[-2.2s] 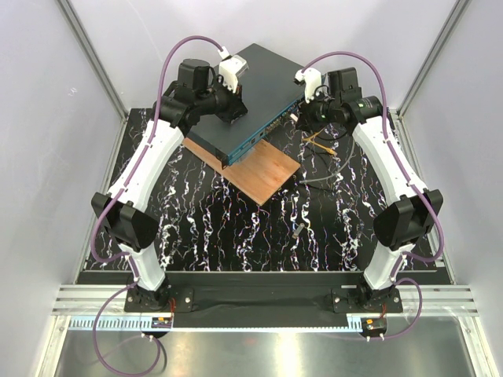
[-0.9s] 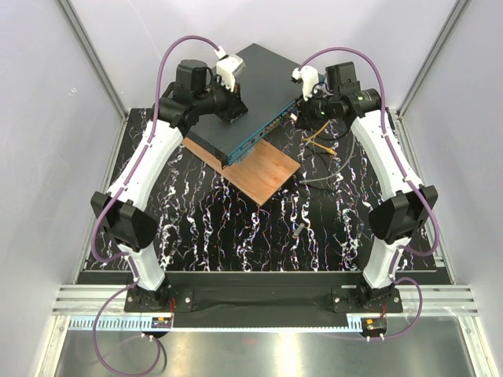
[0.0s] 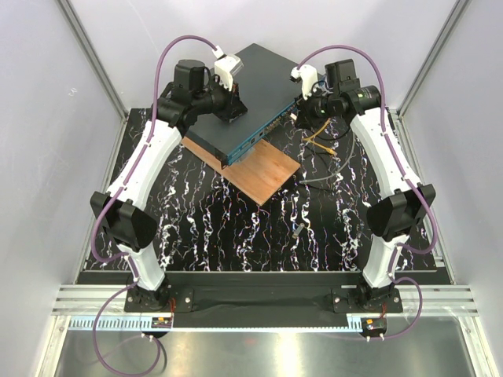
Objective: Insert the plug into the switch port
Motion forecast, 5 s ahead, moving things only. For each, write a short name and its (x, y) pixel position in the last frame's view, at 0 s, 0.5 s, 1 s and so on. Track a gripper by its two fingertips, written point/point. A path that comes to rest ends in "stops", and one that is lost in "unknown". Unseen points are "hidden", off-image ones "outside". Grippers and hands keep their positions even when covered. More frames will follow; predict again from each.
small silver transceiver plug: (296, 119) (292, 119) (291, 117) (289, 115) (288, 115) stops
robot's right gripper: (296, 125)/(298, 124) (293, 129)/(295, 128) (294, 125)/(295, 124) (289, 119)/(291, 118) (286, 122)/(294, 114) (297, 131)/(307, 120) (298, 122)/(299, 120) (294, 119)/(295, 117) (292, 118)/(293, 116) (290, 117)/(292, 116) (291, 124)/(299, 119)

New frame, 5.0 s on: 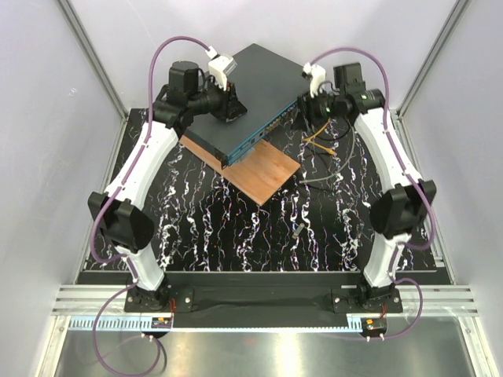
small silver transceiver plug: (299, 230) (299, 230) (299, 230) (299, 230) (299, 230) (299, 230) (295, 229) (296, 197) (299, 162) (299, 144) (297, 129)
robot's left gripper: (243, 107)/(246, 109) (240, 107)/(249, 116) (242, 115)/(250, 127) (242, 118)/(249, 130) (242, 119)/(249, 130) (242, 120)/(250, 131) (242, 120)/(249, 131) (245, 111)/(255, 121) (271, 118)/(282, 124) (283, 128)/(291, 132) (291, 122)/(298, 124)
robot's right gripper: (292, 127)/(301, 122) (304, 192)/(307, 178) (300, 218)/(294, 204) (304, 227)/(296, 216) (303, 227)/(299, 222) (305, 230)/(299, 222) (300, 227)/(299, 226) (303, 201)/(303, 201) (307, 162)/(307, 162) (307, 148)/(307, 148) (301, 133)/(301, 133)

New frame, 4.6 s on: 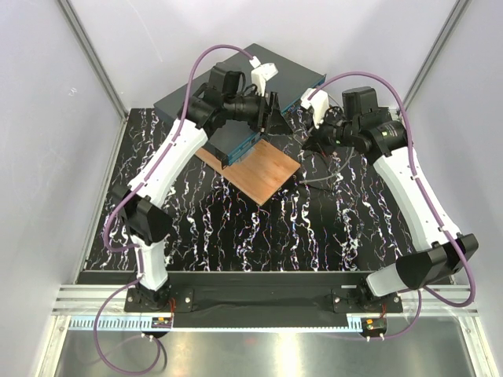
small silver transceiver plug: (299, 140) (297, 126) (294, 118) (290, 114) (290, 111) (289, 110) (294, 106) (308, 111) (309, 124) (303, 120) (299, 116)
robot's left gripper: (284, 128)/(293, 131) (291, 118)/(297, 119) (293, 109)/(293, 109) (287, 105)/(287, 105) (286, 105)/(286, 104) (286, 105)/(287, 105) (281, 103)/(287, 101) (253, 78)/(259, 81) (248, 97)/(249, 98) (249, 105)/(250, 105) (249, 104)/(250, 105)
robot's right gripper: (306, 144)/(306, 144) (300, 127)/(300, 127) (296, 122)/(301, 114) (294, 127)/(301, 114) (289, 121)/(293, 110) (288, 115)/(289, 111) (290, 111)/(291, 108) (320, 126)/(322, 124) (313, 138)/(314, 136) (306, 131)/(308, 129) (301, 127)/(303, 125)

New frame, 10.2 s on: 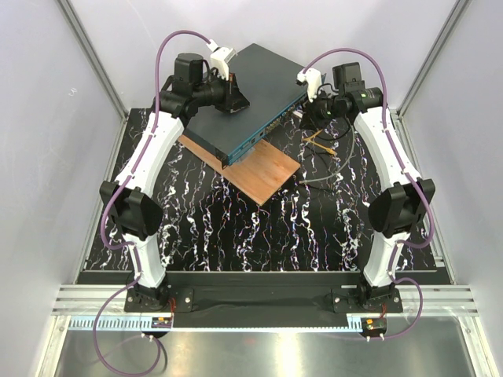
robot's right gripper: (301, 126)/(303, 124) (302, 125)/(304, 123) (300, 127)/(302, 126) (300, 126)/(301, 125) (300, 125)/(301, 124) (300, 125)/(301, 123) (299, 127)/(301, 125) (297, 126)/(299, 124) (294, 124)/(295, 122) (290, 122)/(292, 119) (286, 131)/(296, 119)

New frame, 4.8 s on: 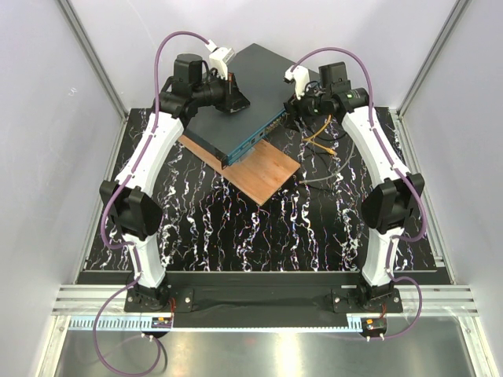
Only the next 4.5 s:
robot's left gripper: (248, 102)/(249, 103) (248, 102)/(249, 102) (248, 102)/(249, 102) (248, 102)/(249, 102) (249, 102)/(249, 102) (248, 102)/(249, 102) (249, 102)/(249, 102) (248, 102)/(248, 102) (232, 99)/(233, 100) (178, 95)/(203, 105)
robot's right gripper: (285, 127)/(295, 116) (295, 136)/(306, 124) (303, 123)/(303, 123) (298, 117)/(298, 117) (295, 116)/(295, 116) (293, 115)/(293, 115) (292, 115)/(292, 115) (290, 117)/(290, 117) (296, 119)/(296, 119) (314, 131)/(331, 124)

